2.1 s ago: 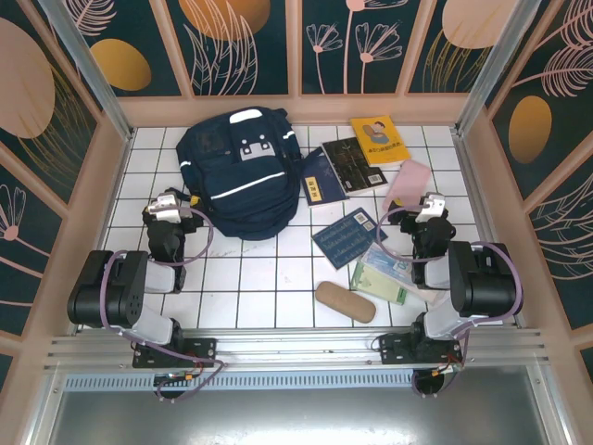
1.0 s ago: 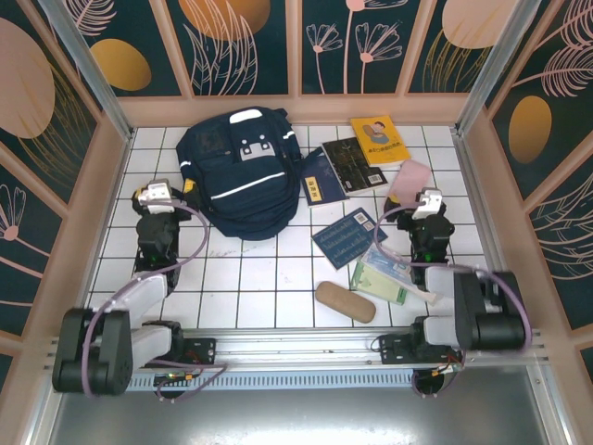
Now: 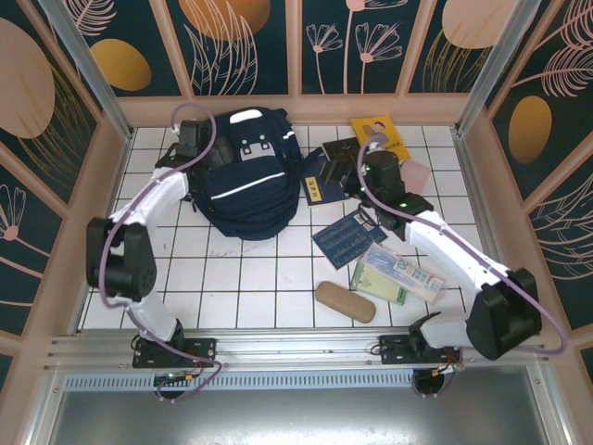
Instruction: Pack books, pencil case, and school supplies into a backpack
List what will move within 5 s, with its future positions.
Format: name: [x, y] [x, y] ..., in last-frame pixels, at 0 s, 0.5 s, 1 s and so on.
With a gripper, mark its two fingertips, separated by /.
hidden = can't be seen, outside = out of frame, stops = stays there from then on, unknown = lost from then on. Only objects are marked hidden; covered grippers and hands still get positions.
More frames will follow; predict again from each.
navy backpack: [243, 172] [243, 172] [245, 172] [240, 175] [235, 178] [232, 180] [232, 179] [232, 179] [232, 180] [228, 182] [224, 184]
left gripper: [209, 148]/[225, 162] [211, 161]/[223, 172] [208, 179]/[216, 185] [219, 186]/[227, 195] [231, 194]/[238, 205] [239, 206]/[245, 219] [244, 220]/[249, 234] [241, 231]/[243, 241] [244, 233]/[246, 239] [255, 232]/[256, 237] [272, 229]/[273, 235]
right gripper: [329, 163]/[322, 182] [309, 182]/[303, 199] [289, 179]/[284, 190] [287, 165]/[284, 178] [285, 152]/[283, 165] [286, 161]/[285, 175] [289, 186]/[288, 200] [294, 196]/[293, 210] [290, 201]/[289, 211] stops

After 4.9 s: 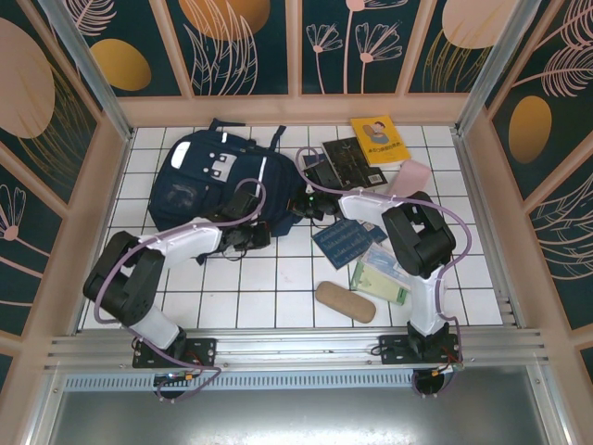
left gripper: [266, 230]/[267, 235] [294, 223]/[295, 232] [281, 217]/[284, 228] [241, 211]/[246, 225] [236, 214]/[240, 227] [241, 219]/[246, 232] [256, 207]/[261, 220] [268, 203]/[271, 216] [273, 206]/[275, 214] stops
right gripper: [290, 203]/[289, 209] [293, 203]/[292, 209] [289, 212]/[288, 218] [279, 226]/[279, 233] [279, 229]/[279, 236] [284, 230]/[285, 239] [297, 219]/[295, 230] [289, 217]/[287, 227] [284, 214]/[282, 223] [289, 212]/[287, 220] [291, 209]/[288, 218]

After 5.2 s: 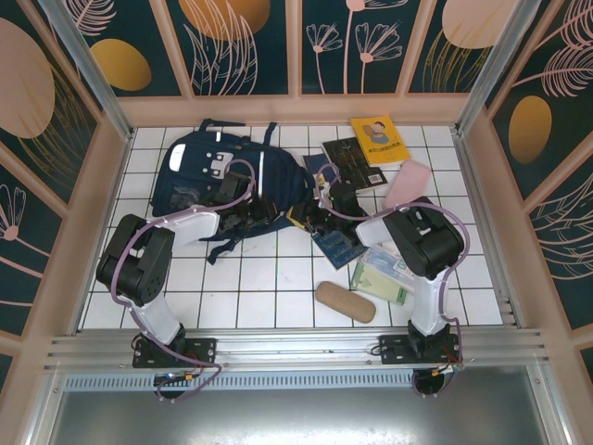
left gripper: [273, 207]/[275, 213] [273, 207]/[275, 213] [268, 205]/[271, 214] [243, 215]/[240, 233] [218, 228]/[202, 254] [216, 219]/[199, 245] [213, 218]/[196, 248] [221, 226]/[209, 254] [221, 230]/[215, 245] [219, 232]/[215, 240] [216, 231]/[213, 236]
right gripper: [291, 208]/[287, 217] [289, 205]/[284, 214] [288, 208]/[285, 215] [287, 208]/[287, 213] [283, 215]/[283, 220] [267, 225]/[267, 230] [244, 225]/[245, 231] [242, 225]/[243, 230] [242, 226]/[243, 232] [253, 225]/[254, 230] [270, 221]/[271, 226]

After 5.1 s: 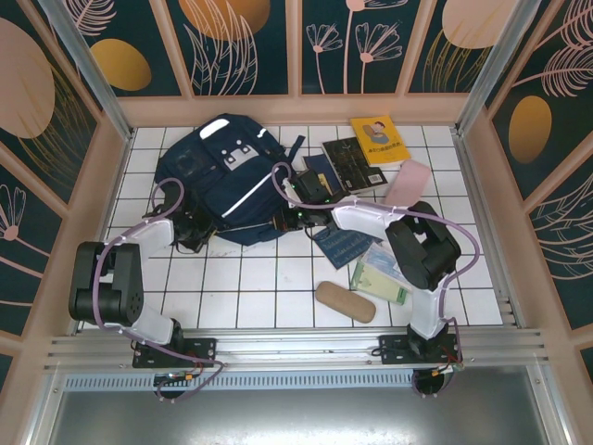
left gripper: [215, 231]/[212, 235] [193, 219]/[188, 224] [213, 232]/[195, 264] [212, 235]/[203, 254] [211, 237]/[207, 247] [210, 224]/[205, 235] [233, 217]/[229, 230] [274, 220]/[272, 234] [281, 217]/[281, 226] [282, 215]/[281, 223] [274, 214]/[275, 220]
right gripper: [273, 220]/[274, 225] [233, 235]/[235, 240] [228, 229]/[230, 235] [228, 229]/[230, 235] [237, 230]/[239, 235] [257, 223]/[259, 228] [272, 213]/[273, 218] [282, 204]/[283, 209] [285, 202]/[285, 208] [285, 203]/[285, 208] [287, 199]/[287, 204]

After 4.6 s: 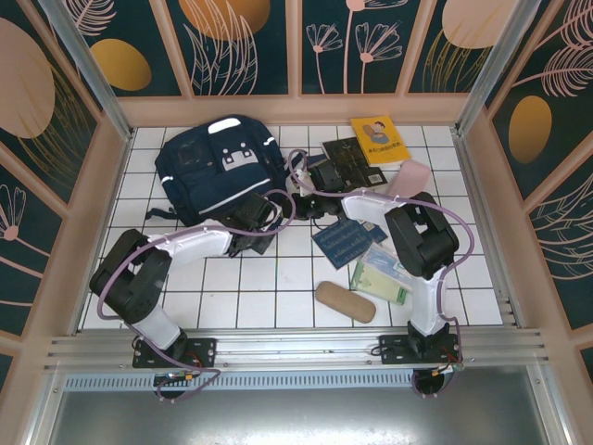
navy backpack: [223, 178] [223, 180] [233, 184] [241, 187] [244, 188] [244, 188] [244, 188] [244, 188] [244, 188] [235, 195] [221, 207]
left gripper: [283, 215]/[282, 222] [272, 213]/[273, 220] [273, 222]/[275, 228] [269, 218]/[272, 224] [278, 210]/[280, 221] [285, 211]/[285, 221] [283, 212]/[284, 219] [281, 211]/[282, 218] [280, 211]/[280, 217] [274, 207]/[276, 213] [270, 203]/[273, 210]
right gripper: [284, 203]/[284, 209] [287, 197]/[287, 203] [301, 199]/[301, 204] [299, 208]/[299, 213] [293, 212]/[293, 218] [293, 211]/[293, 217] [294, 205]/[294, 210] [297, 194]/[297, 199] [300, 182]/[299, 188] [282, 165]/[281, 170] [258, 158]/[257, 163]

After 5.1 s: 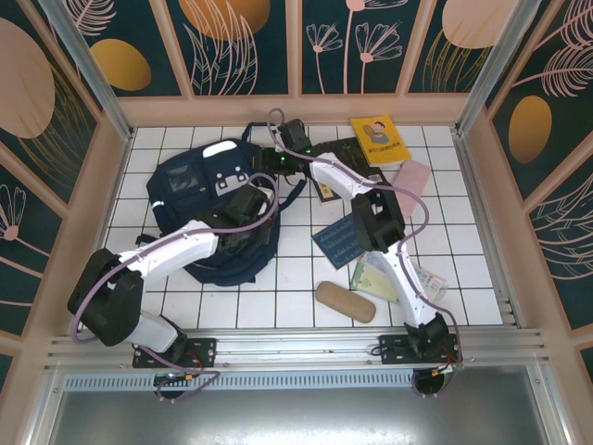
navy backpack: [219, 210] [213, 196] [211, 193] [211, 193] [211, 193] [211, 193] [211, 193] [211, 193] [210, 193] stops
teal notebook with QR label: [349, 238] [349, 238] [349, 238] [349, 238] [342, 238] [327, 239] [321, 239] [316, 240] stops
left gripper: [270, 203]/[272, 210] [278, 193]/[279, 202] [296, 197]/[297, 208] [316, 205]/[316, 218] [323, 210]/[323, 223] [319, 214]/[319, 227] [318, 215]/[318, 228] [316, 214]/[316, 227] [312, 212]/[312, 225] [305, 215]/[300, 231] [293, 218]/[277, 240]
right gripper: [255, 159]/[254, 164] [326, 154]/[322, 166] [352, 177]/[348, 189] [367, 208]/[364, 217] [364, 217]/[366, 229] [344, 213]/[356, 232] [328, 216]/[347, 235] [320, 212]/[321, 222] [317, 214]/[317, 222] [319, 217]/[317, 226] [323, 218]/[321, 226]

